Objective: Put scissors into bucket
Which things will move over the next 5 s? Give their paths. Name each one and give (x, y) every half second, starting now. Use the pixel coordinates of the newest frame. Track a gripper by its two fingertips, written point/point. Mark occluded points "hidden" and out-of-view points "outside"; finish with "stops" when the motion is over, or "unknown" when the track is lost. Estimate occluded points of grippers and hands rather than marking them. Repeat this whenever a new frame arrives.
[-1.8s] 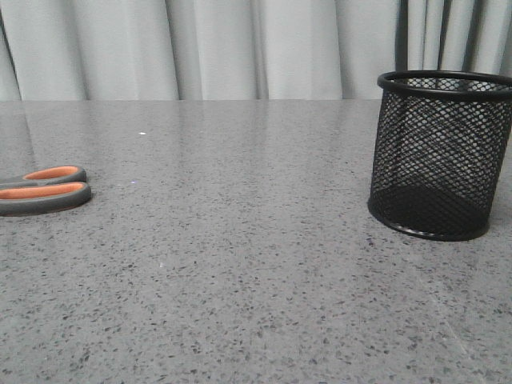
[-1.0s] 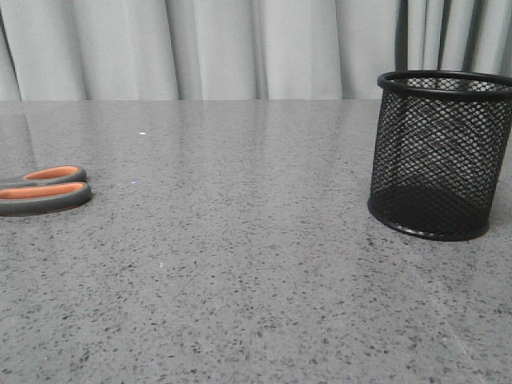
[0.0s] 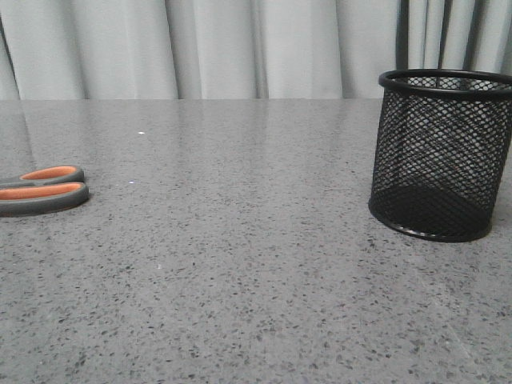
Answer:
grey and orange scissors: (38, 191) (38, 191) (38, 191) (38, 191) (38, 191) (37, 192) (43, 192) (70, 154) hidden hidden hidden
black robot gripper: outside outside outside outside outside (0, 203)/(5, 181) (0, 203)/(6, 185) (18, 179)/(38, 165) outside outside outside

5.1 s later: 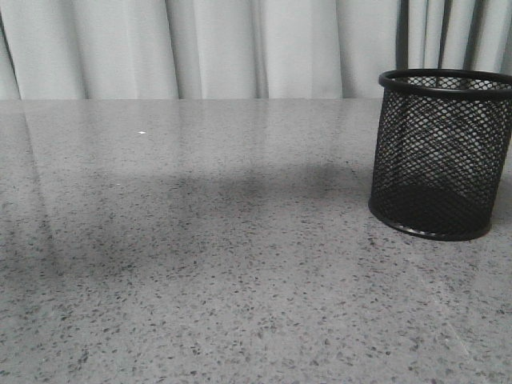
grey and orange scissors: hidden hidden hidden hidden (474, 40) (479, 91) (475, 92) (474, 88) stops

